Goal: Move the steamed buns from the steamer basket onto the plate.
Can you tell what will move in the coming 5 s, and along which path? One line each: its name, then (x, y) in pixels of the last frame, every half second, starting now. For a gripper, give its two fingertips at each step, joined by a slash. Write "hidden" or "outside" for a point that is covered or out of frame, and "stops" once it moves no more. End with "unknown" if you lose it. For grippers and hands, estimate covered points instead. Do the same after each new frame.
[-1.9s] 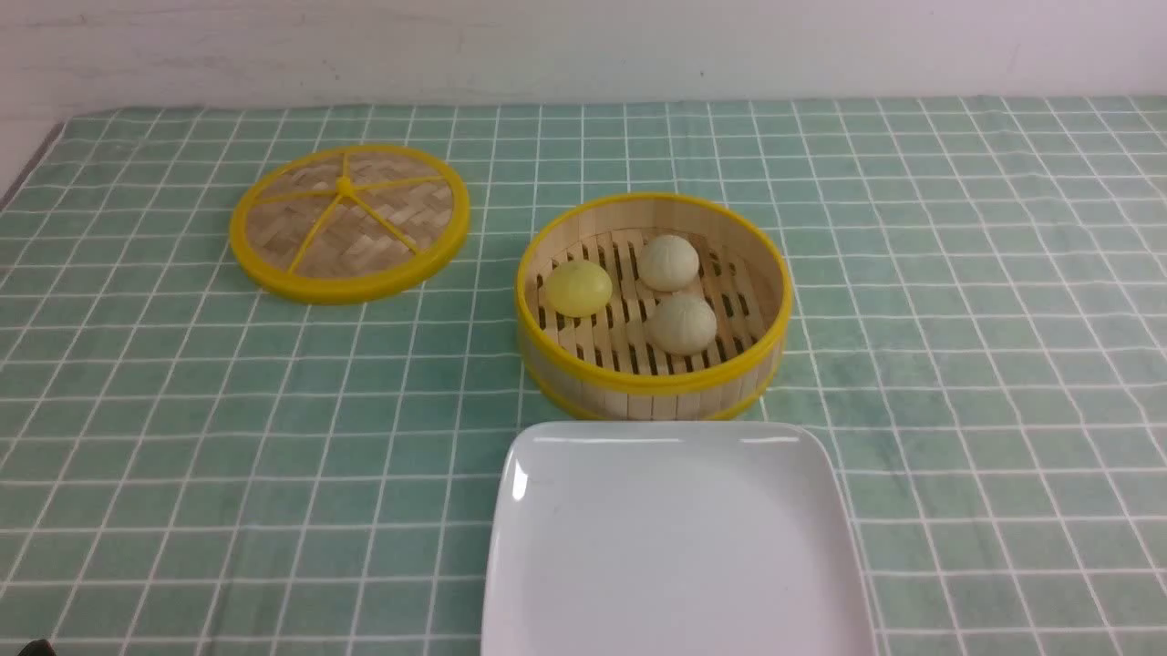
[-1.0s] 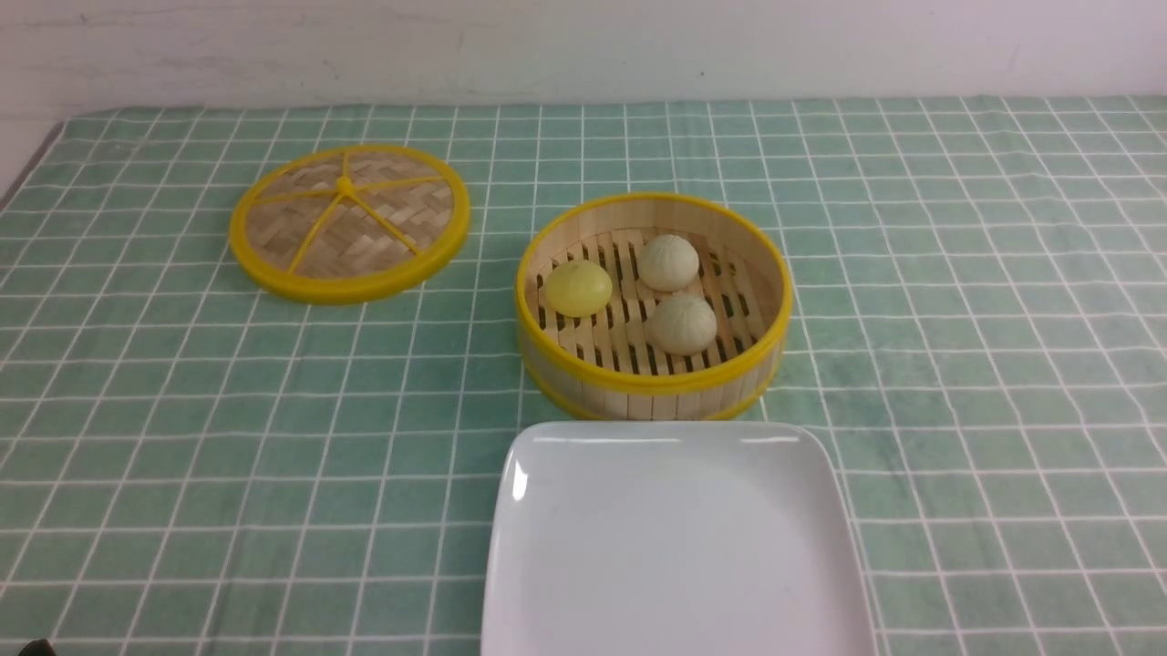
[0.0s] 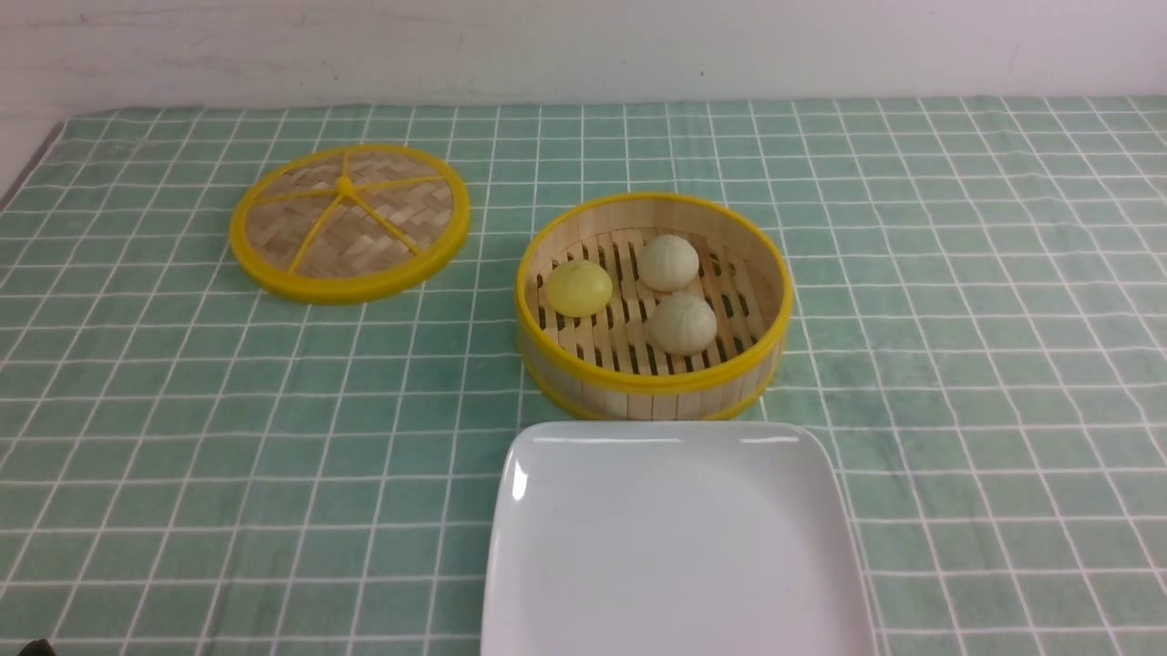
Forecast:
robot's left gripper: outside outside outside outside outside/(22, 585) outside outside (189, 227)/(246, 219) (274, 246)/(322, 242) (277, 262)/(325, 262) (276, 262)/(322, 262)
robot's right gripper: outside outside outside outside outside outside (990, 98)/(1015, 86) (802, 166)/(821, 152) (709, 277)/(737, 253) (681, 315)/(706, 293) (682, 305)/(683, 303)

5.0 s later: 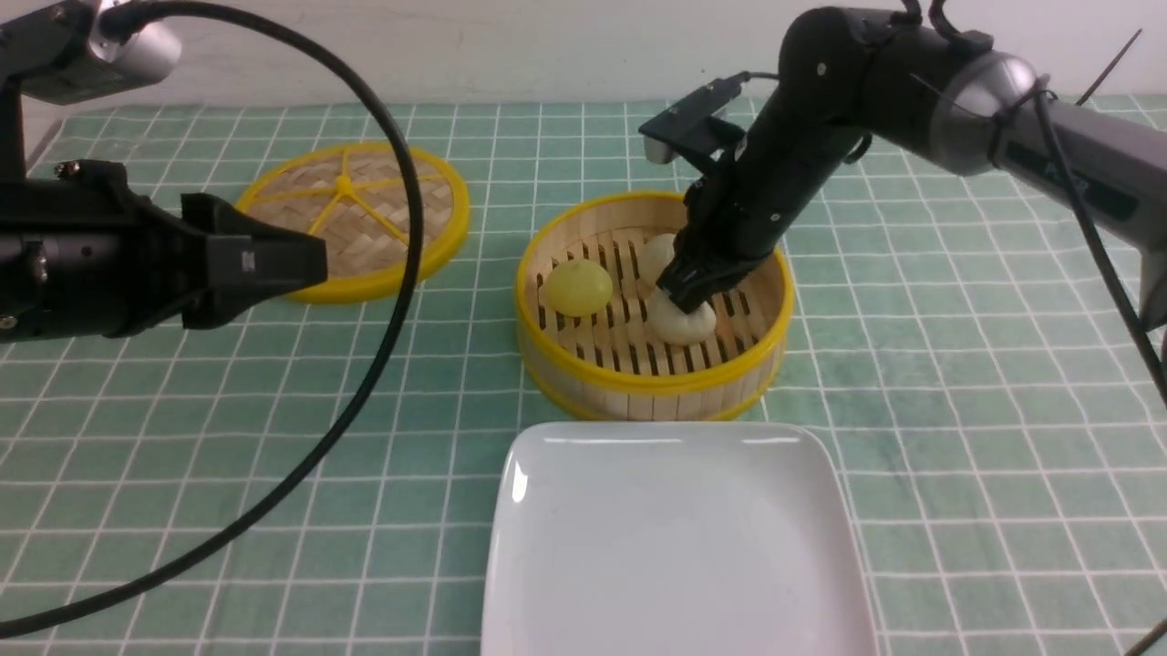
yellow steamed bun: (578, 288) (578, 288) (578, 288) (578, 288) (578, 288) (578, 288) (574, 248) (499, 126) (438, 104) (482, 117) (456, 146)
white steamed bun: (680, 315) (716, 269) (748, 255) (766, 374) (784, 492) (778, 494) (774, 494) (795, 482) (809, 480) (797, 491) (788, 501)
robot's left gripper: (276, 262)/(322, 262) (296, 270)/(334, 276) (425, 202)/(461, 215) (524, 240)/(561, 266) (523, 215)/(560, 244) (551, 267)/(583, 295) (571, 277)/(576, 280) (500, 76)/(503, 78) (413, 108)/(416, 110) (459, 108)/(463, 110) (430, 138)/(434, 140)
robot's right gripper: (682, 305)/(683, 303) (733, 61)/(735, 60) (740, 277)/(742, 275) (745, 378)/(747, 376) (781, 475)/(783, 473) (775, 476)/(778, 474) (773, 478)/(775, 475) (782, 471)/(785, 468) (805, 470)/(808, 466) (790, 472)/(792, 468) (761, 479)/(794, 423)

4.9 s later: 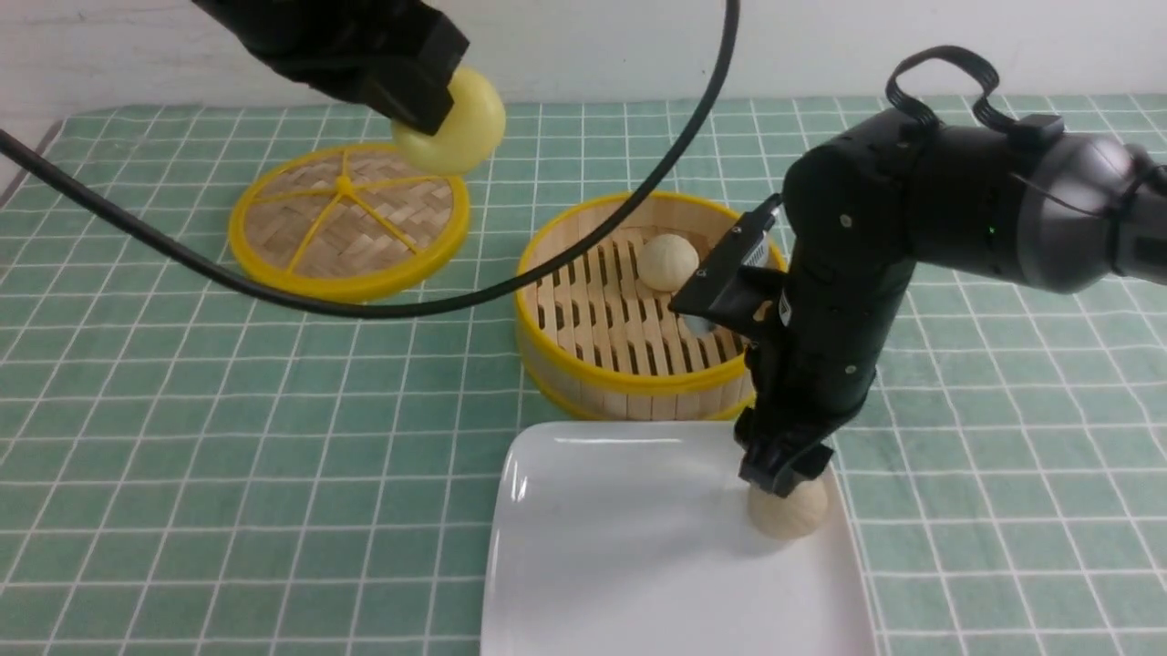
yellow steamed bun: (449, 120) (486, 247) (523, 373) (560, 499) (554, 507) stops
white steamed bun: (667, 262) (667, 262) (667, 262) (667, 262) (667, 262) (667, 262) (667, 262) (675, 245) (714, 157) (753, 70) (769, 50)
robot's left gripper: (428, 111)/(432, 113) (484, 324)/(488, 325) (535, 465)/(538, 467) (558, 499)/(561, 502) (540, 479)/(583, 509) (567, 131)/(640, 153) outside outside outside outside outside
robot's right gripper: (772, 485)/(798, 439) (749, 246)/(801, 181) (832, 53)/outside (847, 61)/outside (852, 67)/outside (807, 104)/(863, 45) (731, 159)/(779, 127) (667, 242)/(699, 218) (657, 264)/(686, 241) (679, 173)/(681, 171) outside

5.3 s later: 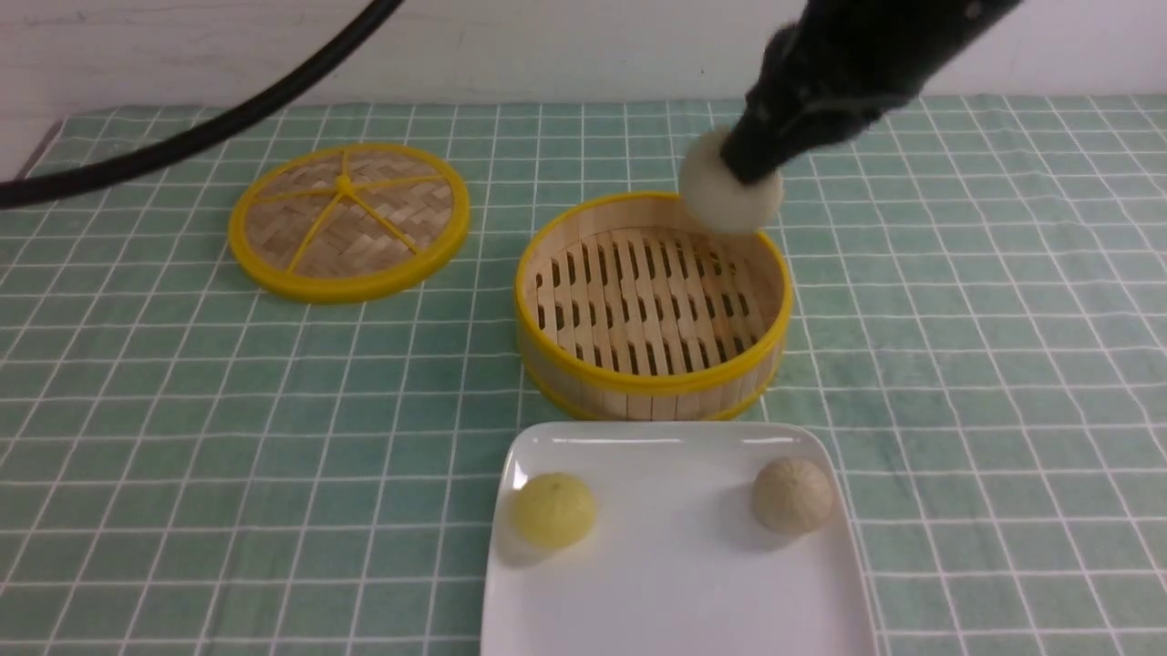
white steamed bun: (729, 182) (728, 451) (683, 499) (686, 525) stops
robot's right gripper: (740, 163)/(741, 162) (720, 439)/(722, 438) (684, 498)/(685, 497) (649, 493)/(679, 453) outside outside outside outside outside outside outside

